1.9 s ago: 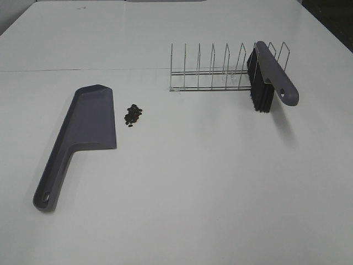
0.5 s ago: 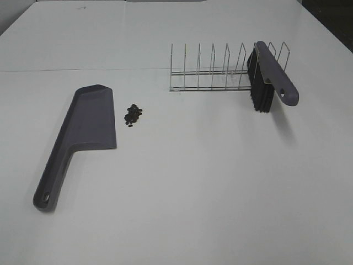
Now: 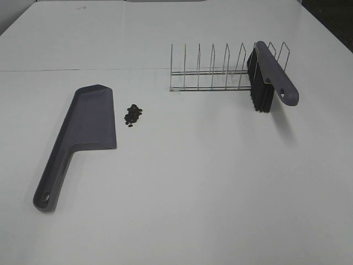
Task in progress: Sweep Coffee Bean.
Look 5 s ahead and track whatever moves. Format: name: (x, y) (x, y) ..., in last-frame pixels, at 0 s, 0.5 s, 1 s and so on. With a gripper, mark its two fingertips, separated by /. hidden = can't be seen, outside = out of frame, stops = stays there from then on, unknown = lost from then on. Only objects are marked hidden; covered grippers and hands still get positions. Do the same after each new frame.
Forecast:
left gripper: outside outside outside outside outside outside outside outside (0, 132)/(35, 130) (16, 153)/(61, 151) (26, 168)/(71, 167)

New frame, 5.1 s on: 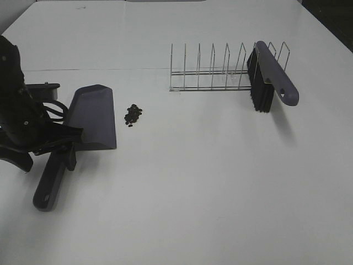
gray dustpan: (81, 136) (81, 136) (77, 140) (72, 122) stops
gray brush with black bristles: (269, 77) (269, 77) (269, 77) (269, 77) (269, 77) (269, 77) (269, 77) (269, 77) (269, 77) (277, 77) (283, 48)
left gripper: (28, 172)/(72, 170) (37, 179)/(66, 179) (37, 184)/(58, 185) (30, 161)/(53, 162) (30, 158)/(53, 160) stops
right gripper: outside outside outside outside outside outside (288, 14)/(323, 13) (258, 51)/(286, 47) (257, 66)/(280, 64) (263, 68)/(277, 66) (268, 38)/(282, 35)

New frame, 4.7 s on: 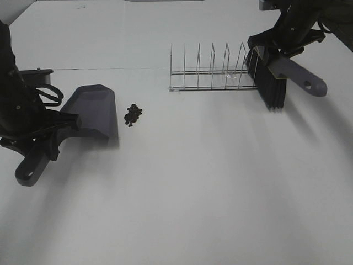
gray dustpan: (72, 125) (75, 123) (84, 132) (88, 144) (86, 147) (86, 147) (86, 147) (86, 147) (76, 137) (64, 125) (65, 131)
gray brush with black bristles: (280, 73) (285, 35) (280, 43) (248, 91) (200, 122) (151, 138) (133, 102) (153, 71) (176, 69) (199, 74) (203, 75)
dark coffee beans: (133, 115) (133, 115) (133, 115) (133, 115) hidden hidden (123, 118) stops
left gripper: (31, 158)/(54, 161) (34, 156)/(57, 158) (43, 169)/(65, 172) (46, 187)/(69, 190) (44, 193)/(67, 195) (44, 193)/(66, 196) (44, 193)/(66, 196) (44, 193)/(66, 196) (34, 184)/(57, 186) (22, 171)/(45, 173) (22, 176)/(45, 178)
right gripper: (266, 66)/(279, 63) (269, 25)/(284, 21) (260, 35)/(276, 29) (226, 82)/(240, 77) (175, 113)/(189, 108) (125, 129)/(140, 124) (107, 92)/(123, 87) (129, 60)/(146, 55) (154, 59)/(170, 54) (177, 65)/(193, 60) (181, 67)/(197, 62)

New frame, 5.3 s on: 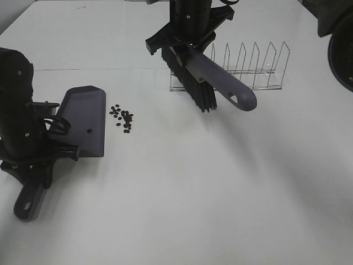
gray dustpan: (67, 141) (81, 145) stops
gray brush with black bristles: (203, 75) (199, 77) (191, 101) (170, 131) (145, 126) (150, 94) (177, 62) (199, 76) (171, 118) (156, 103) (141, 87)
dark coffee beans: (123, 118) (126, 118) (126, 118) (125, 119) (110, 125) (100, 128) (100, 128) (100, 128) (99, 128) (94, 130) (88, 132)
left gripper: (25, 186)/(47, 188) (37, 189)/(59, 192) (39, 189)/(60, 193) stops
right gripper: (181, 67)/(197, 62) (178, 69)/(194, 63) (172, 93)/(187, 87) (147, 121)/(161, 115) (120, 116)/(135, 110) (127, 81)/(142, 75) (154, 45)/(170, 40) (178, 65)/(194, 59) (150, 110)/(165, 104) (134, 92)/(150, 86) (117, 73)/(134, 68)

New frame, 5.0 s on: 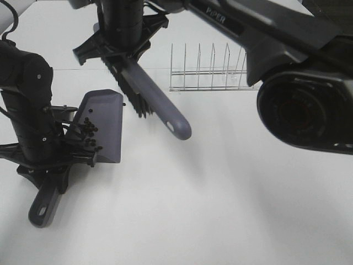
gray dustpan: (83, 146) (83, 146) (83, 146) (85, 145) (93, 141) (112, 132) (118, 131) stops
gray brush with black bristles: (141, 87) (227, 59) (293, 55) (285, 79) (280, 78) (280, 78) (283, 77) (285, 92) (288, 102) (289, 102) (293, 95)
dark coffee beans: (88, 132) (88, 132) (88, 132) (90, 132) (97, 128) (115, 119) (121, 118) stops
left gripper: (40, 190)/(62, 194) (40, 190)/(62, 194) (40, 190)/(62, 194) (43, 190)/(65, 193) (53, 186)/(75, 188) (73, 174)/(94, 177) (79, 171)/(101, 173) stops
right gripper: (117, 73)/(134, 68) (203, 45)/(221, 40) (268, 43)/(287, 38) (260, 68)/(278, 63) (255, 67)/(273, 62) (255, 67)/(273, 62) (259, 66)/(276, 61) (263, 83)/(279, 78) (267, 94)/(283, 89) (269, 94)/(285, 89) (276, 86)/(292, 82)

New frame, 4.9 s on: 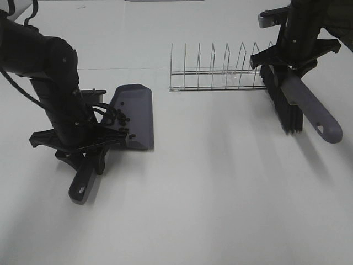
gray brush with black bristles: (295, 96) (281, 88) (274, 81) (271, 82) stops
left gripper: (78, 172)/(100, 174) (78, 172)/(100, 174) (78, 172)/(100, 174) (79, 172)/(101, 175) (79, 172)/(101, 175) (80, 172)/(102, 174) (78, 168)/(106, 168) (59, 148)/(88, 148) (17, 100)/(26, 98) outside outside
right gripper: (277, 88)/(293, 83) (267, 75)/(283, 73) (261, 68)/(277, 66) (259, 69)/(286, 67) (258, 75)/(290, 74) (254, 59)/(286, 60) (243, 26)/(279, 31) (248, 29)/(286, 34) (279, 60)/(323, 64) (306, 95)/(352, 98) outside

